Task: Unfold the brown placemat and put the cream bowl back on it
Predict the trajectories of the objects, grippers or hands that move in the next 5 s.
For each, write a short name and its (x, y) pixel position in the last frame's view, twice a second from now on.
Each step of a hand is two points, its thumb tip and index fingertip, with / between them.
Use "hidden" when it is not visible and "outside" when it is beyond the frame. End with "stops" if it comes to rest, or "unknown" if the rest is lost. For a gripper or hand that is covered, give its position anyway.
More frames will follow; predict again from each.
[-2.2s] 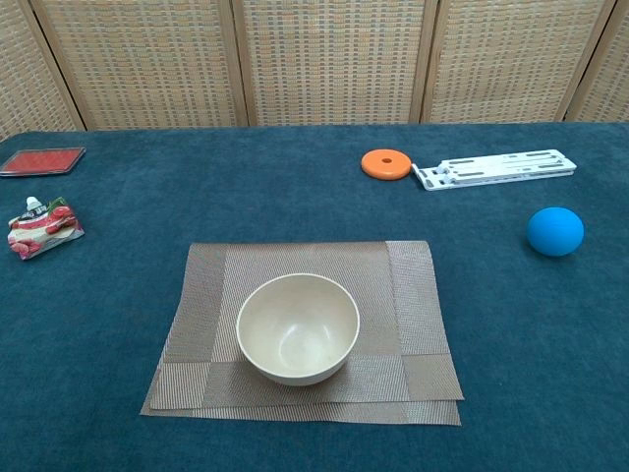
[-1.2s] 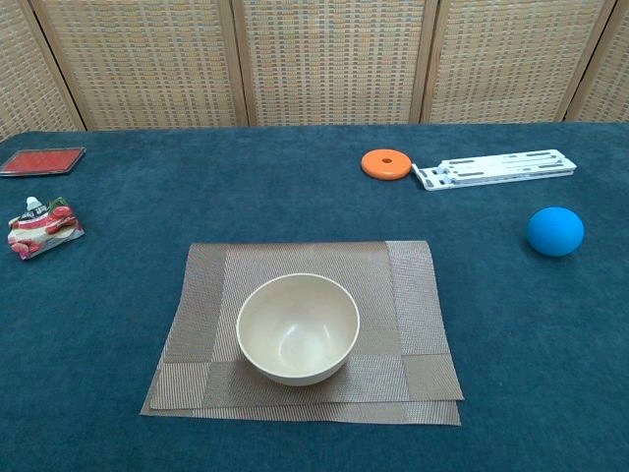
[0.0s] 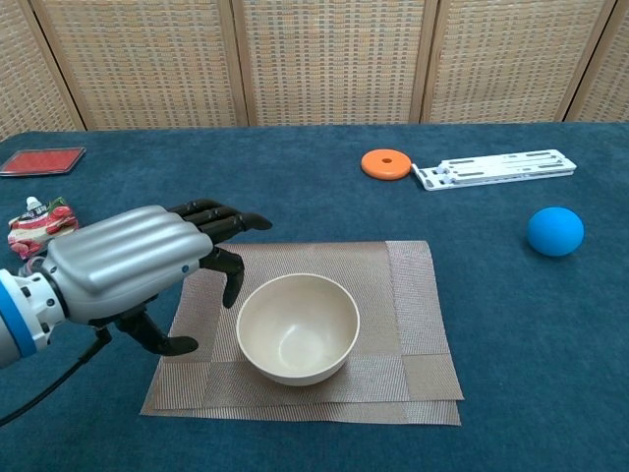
cream bowl: (298, 329) (302, 317) (259, 268) (116, 223) (6, 237) (1, 261) (2, 265) stops
left robot hand: (195, 344)/(228, 305) (237, 347)/(259, 323) (211, 308)/(221, 298) (143, 269)/(152, 258) outside outside outside (77, 327)/(92, 316) (108, 373)/(124, 363) (135, 396)/(148, 387) (144, 402)/(158, 393)

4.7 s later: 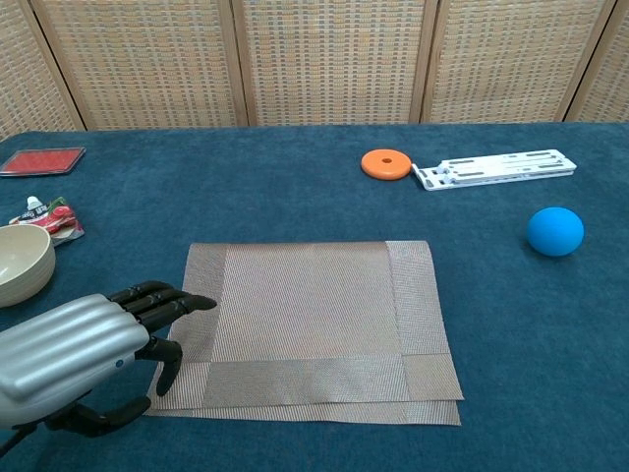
brown placemat: (306, 331) (306, 331) (306, 331) (306, 331) (306, 331) (306, 331) (306, 331) (307, 331) (305, 328) (300, 310) (300, 276)
left robot hand: (148, 402)/(161, 393) (141, 402)/(156, 393) (136, 402)/(153, 393) (144, 403)/(159, 393) (140, 400)/(164, 384) (138, 408)/(166, 386) (148, 403)/(167, 389) (157, 392)/(166, 386) (161, 331)/(165, 326) (167, 168)/(170, 160) (180, 117)/(185, 108)

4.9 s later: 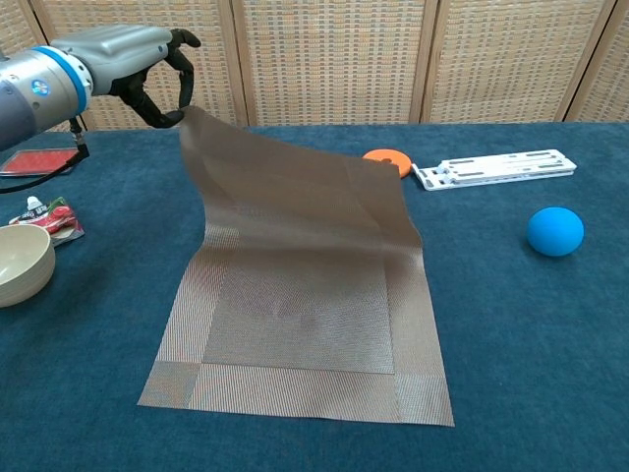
brown placemat: (300, 279) (303, 261) (307, 292) (307, 292) (307, 292) (307, 292) (307, 292) (307, 292) (307, 292) (306, 287) (303, 282)
left robot hand: (181, 114)/(184, 106) (178, 130)/(188, 113) (155, 146)/(176, 80) outside outside outside outside outside outside outside outside
right robot hand: outside outside outside outside outside (606, 402)/(516, 238) (521, 445)/(446, 286) (476, 426)/(425, 278) (445, 438)/(409, 299) (431, 411)/(405, 279) (417, 381)/(401, 257)

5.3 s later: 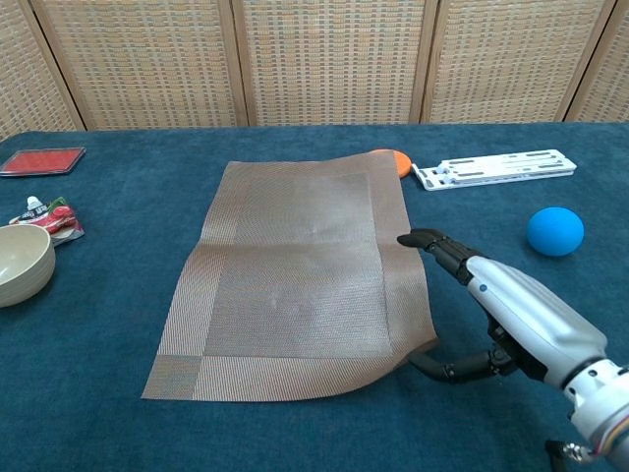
brown placemat: (300, 279) (300, 279) (300, 278) (299, 276) (333, 281) (410, 293) (464, 294) (470, 295) stops
left robot hand: outside outside outside outside outside outside outside outside (48, 194)/(88, 115) (147, 236)/(194, 168) (200, 255)/(246, 195)
right robot hand: (409, 356)/(400, 240) (415, 351)/(422, 324) (419, 336)/(426, 324) (424, 329)/(429, 321) (503, 303)/(508, 294) (584, 269)/(589, 261) outside outside outside outside outside

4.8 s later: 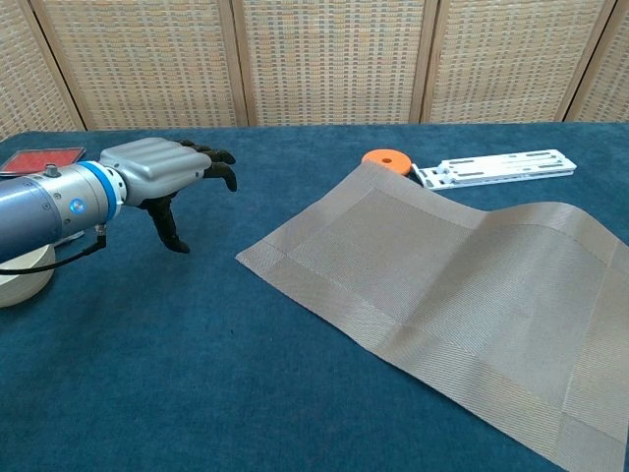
brown placemat: (470, 295) (470, 295) (472, 295) (476, 295) (446, 294) (400, 300) (371, 319) (354, 330) (346, 335) stops
left robot hand: (187, 250)/(234, 189) (219, 263)/(263, 206) (254, 254)/(289, 214) (277, 241)/(301, 219) (250, 236)/(270, 218) (198, 261)/(222, 241) (151, 323)/(191, 304) (121, 344)/(203, 273) (93, 341)/(183, 217) outside outside

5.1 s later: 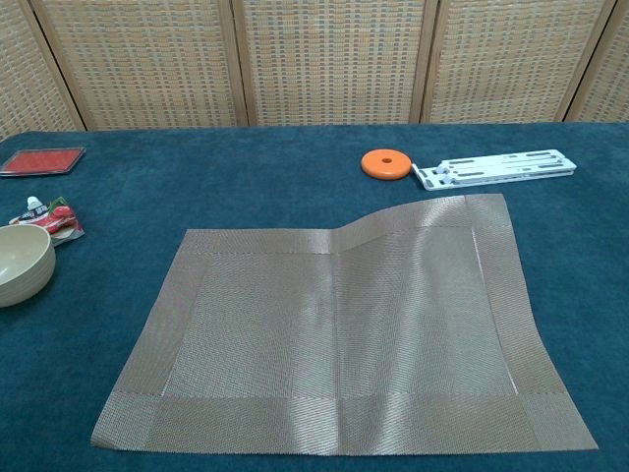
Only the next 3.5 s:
cream bowl: (3, 265) (3, 265) (14, 260) (36, 230) (147, 190) (268, 188) (340, 233) (351, 261)
blue ball: hidden hidden hidden (482, 217) (489, 215) (500, 212) (518, 209) (539, 209)
left robot hand: outside outside (0, 290)/(0, 273) (2, 269)/(4, 258) (108, 229)/(112, 221) (228, 223)/(233, 215) (299, 265)/(305, 257) (299, 300)/(339, 245)

